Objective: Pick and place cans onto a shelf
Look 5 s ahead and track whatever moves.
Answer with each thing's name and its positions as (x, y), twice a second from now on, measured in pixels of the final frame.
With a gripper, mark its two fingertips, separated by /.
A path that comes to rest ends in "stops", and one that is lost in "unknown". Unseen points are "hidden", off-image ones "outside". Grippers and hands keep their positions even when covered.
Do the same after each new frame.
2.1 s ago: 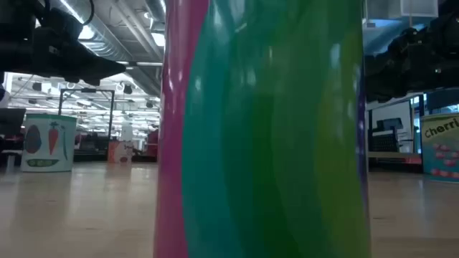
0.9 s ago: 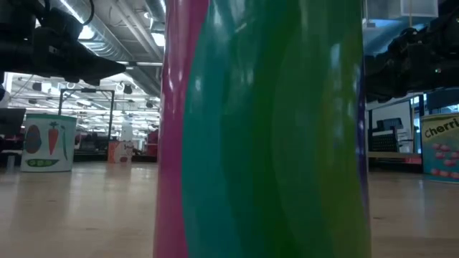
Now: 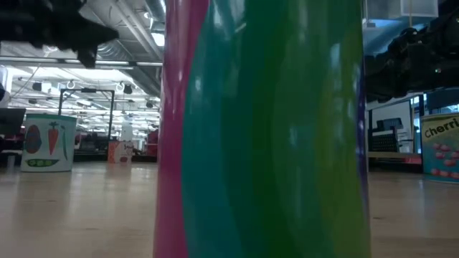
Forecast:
robot's left gripper: (118, 34)/(118, 34) (119, 23)/(119, 23) outside outside (151, 37)/(151, 37) (162, 56)/(162, 56) (159, 63)/(161, 63) (175, 87)/(176, 85) (181, 115)/(180, 114) (184, 126)/(183, 126) (184, 128)/(183, 127)
robot's right gripper: (350, 93)/(349, 94) (350, 93)/(349, 94) (350, 93)/(349, 93) (352, 75)/(351, 76) (360, 52)/(360, 53) (337, 47)/(337, 47) (326, 40)/(326, 40) stops

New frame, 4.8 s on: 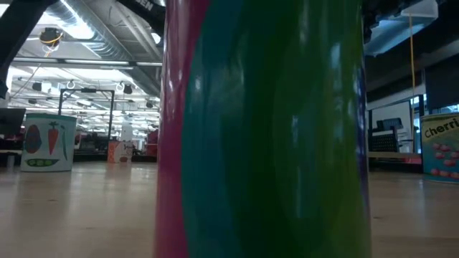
robot's left gripper: (184, 126)/(183, 126) (184, 128)/(183, 127) (183, 134)/(183, 134) (184, 135)/(184, 135) (188, 116)/(188, 116) (196, 74)/(196, 74) (214, 45)/(214, 45) (247, 26)/(247, 26) (264, 60)/(264, 60) (267, 83)/(267, 83) (263, 101)/(263, 101)

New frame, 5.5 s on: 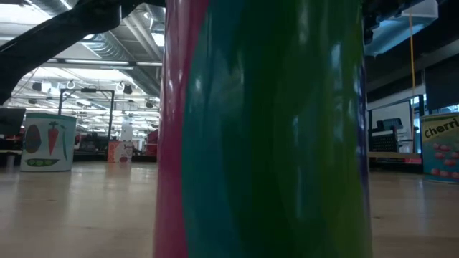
robot's left gripper: (261, 105)/(261, 105) (263, 108)/(263, 108) (268, 105)/(268, 105) (268, 109)/(268, 109) (271, 109)/(271, 109) (272, 109)/(272, 109) (275, 107)/(275, 107) stops

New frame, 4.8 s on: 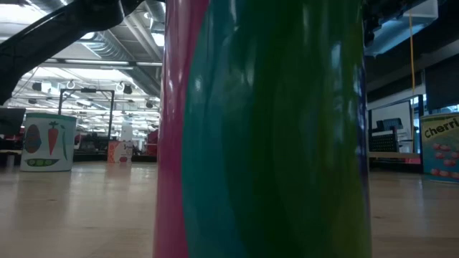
robot's left gripper: (276, 105)/(277, 105) (277, 99)/(277, 100) (271, 32)/(272, 31) outside outside outside stops
robot's right gripper: (329, 46)/(329, 47) (328, 44)/(329, 44) (325, 48)/(325, 48) (300, 55)/(300, 55) (291, 83)/(291, 83) (286, 110)/(286, 110) (280, 126)/(280, 126) (275, 125)/(275, 125) (272, 105)/(272, 105) (301, 106)/(301, 106) (294, 128)/(294, 128)

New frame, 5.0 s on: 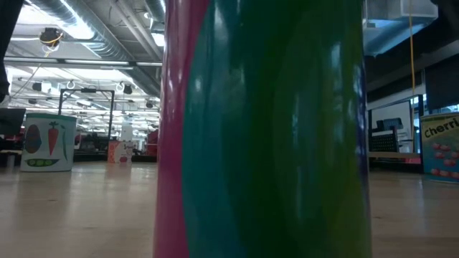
robot's left gripper: outside outside outside outside outside outside outside outside (202, 3)/(202, 2) (191, 9)/(191, 9) (187, 11)/(187, 10)
robot's right gripper: (294, 128)/(294, 128) (280, 129)/(280, 129) (272, 126)/(272, 126) (269, 121)/(269, 121) (262, 119)/(262, 119) (262, 127)/(262, 127) (261, 129)/(261, 129) (279, 100)/(279, 100) (303, 61)/(303, 61) (344, 51)/(344, 52) (353, 27)/(352, 29)

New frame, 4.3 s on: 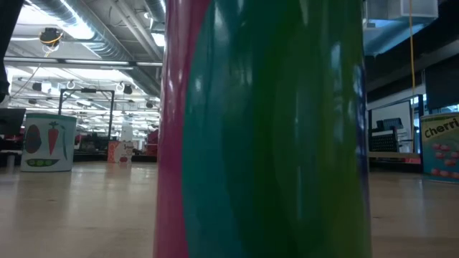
toy cherries can: (448, 148) (448, 148) (448, 148) (448, 148) (448, 148) (448, 148) (448, 148) (448, 148) (446, 144) (438, 125) (429, 107)
robot's right gripper: (329, 52)/(329, 52) (349, 41)/(348, 42) (360, 24)/(360, 24) (377, 31)/(375, 37) (450, 87)/(444, 92) (448, 122)/(442, 125) (449, 126)/(443, 129) (450, 129)/(445, 131) (450, 134)/(449, 135) (436, 130)/(436, 130) (427, 93)/(427, 93)

